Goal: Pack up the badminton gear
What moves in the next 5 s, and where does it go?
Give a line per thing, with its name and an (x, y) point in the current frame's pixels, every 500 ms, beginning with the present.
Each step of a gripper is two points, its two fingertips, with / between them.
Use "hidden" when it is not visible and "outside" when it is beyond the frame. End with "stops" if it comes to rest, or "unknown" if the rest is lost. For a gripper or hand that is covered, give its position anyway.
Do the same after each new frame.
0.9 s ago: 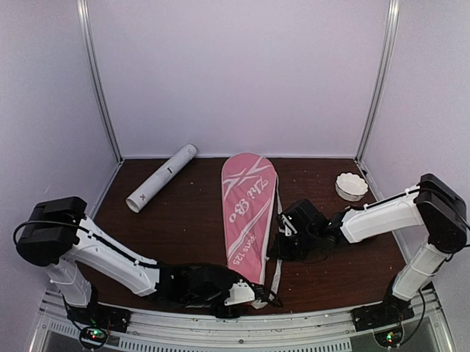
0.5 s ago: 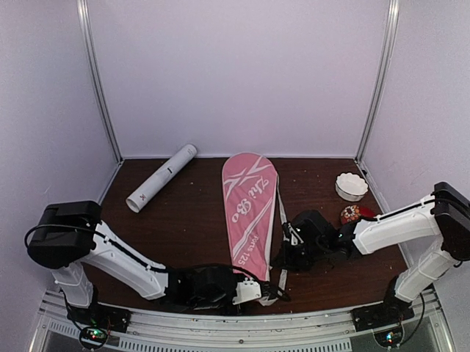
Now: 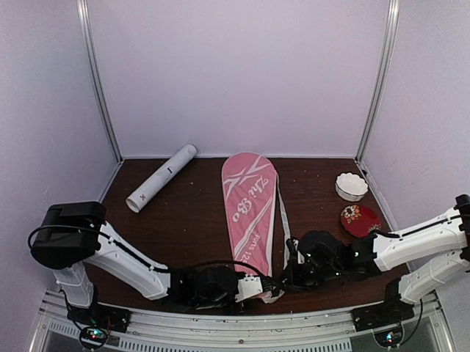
white shuttlecock tube: (162, 178) (162, 178) (162, 178) (162, 178) (162, 179) (166, 184) (217, 188) (256, 186) (272, 192) (279, 211) (287, 228)
robot's left gripper: (254, 280)/(258, 297) (254, 279)/(259, 298) (234, 252)/(248, 279) (145, 159)/(168, 159) (144, 182)/(163, 185) (152, 197)/(166, 199) (198, 215)/(210, 218) (247, 221)/(255, 223) (259, 224)/(269, 227) (215, 196)/(234, 204) (206, 208)/(226, 218)
robot's right gripper: (275, 284)/(276, 284) (270, 298)/(271, 298) (274, 261)/(286, 265) (271, 246)/(285, 248) (276, 240)/(291, 241) (276, 230)/(296, 232) (266, 206)/(286, 212) (262, 186)/(274, 192) (266, 184)/(272, 189) (282, 214)/(295, 218) (275, 220)/(295, 224)

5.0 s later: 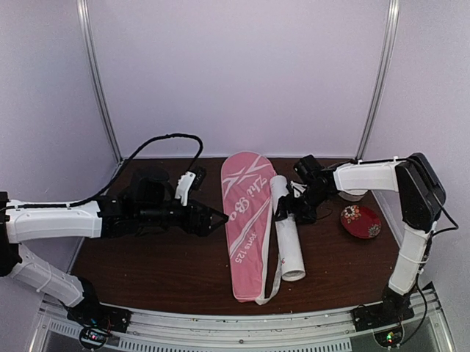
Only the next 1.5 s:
robot's left gripper: (207, 208)/(227, 218) (202, 209)/(222, 218) (188, 203)/(208, 208) (135, 188)/(158, 185)
robot's right gripper: (275, 219)/(294, 223) (279, 224)/(303, 226) (290, 194)/(315, 198) (319, 181)/(344, 185)

